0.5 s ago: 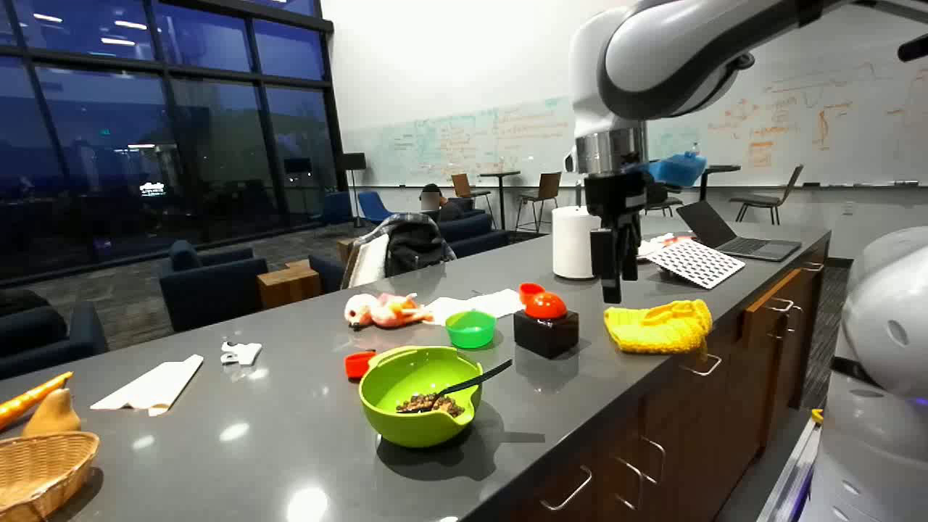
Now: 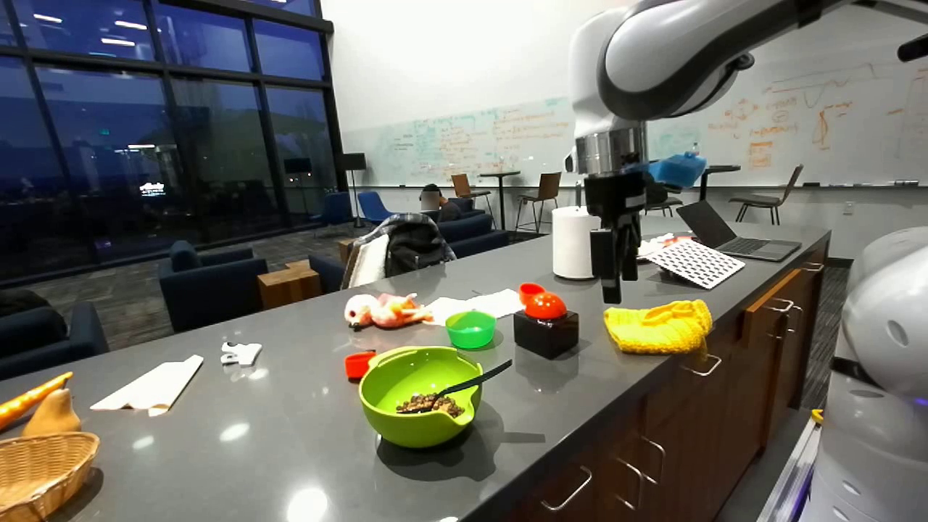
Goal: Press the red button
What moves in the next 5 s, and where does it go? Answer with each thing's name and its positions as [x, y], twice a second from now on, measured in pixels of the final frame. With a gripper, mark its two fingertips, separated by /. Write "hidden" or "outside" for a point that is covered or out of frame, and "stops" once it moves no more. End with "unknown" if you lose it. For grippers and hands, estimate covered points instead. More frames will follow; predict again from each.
gripper: [628, 282]/[612, 303] [625, 275]/[610, 293] [573, 257]/[557, 267] [541, 265]/[523, 274] [549, 263]/[531, 271] [560, 260]/[543, 267] [551, 265]/[539, 271] [544, 275]/[541, 276] [546, 286]/[546, 286] [551, 296]/[551, 296] [550, 297]/[550, 297]

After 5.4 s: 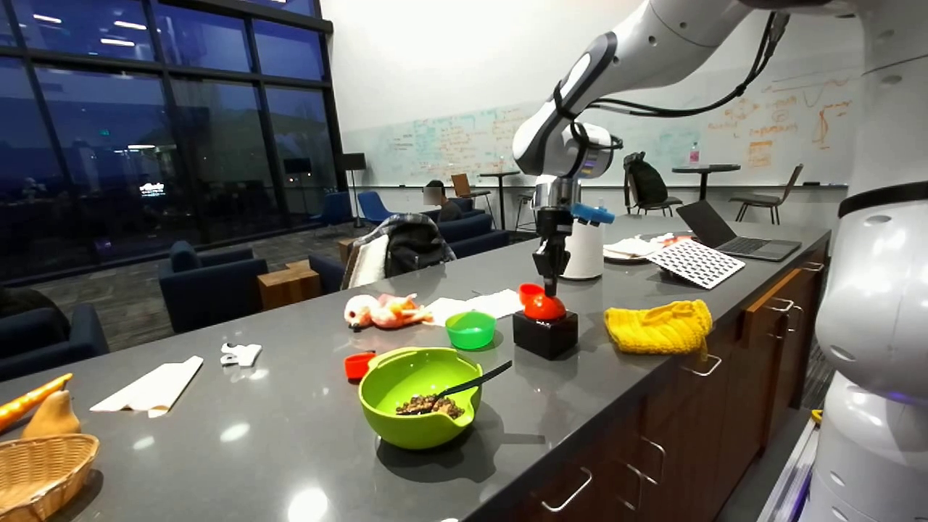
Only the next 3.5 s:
gripper: [550, 297]/[550, 297] [549, 297]/[549, 298] [546, 298]/[545, 298] [543, 297]/[543, 297] [543, 296]/[543, 296] [534, 282]/[534, 282] [525, 261]/[524, 261] [511, 257]/[502, 261]

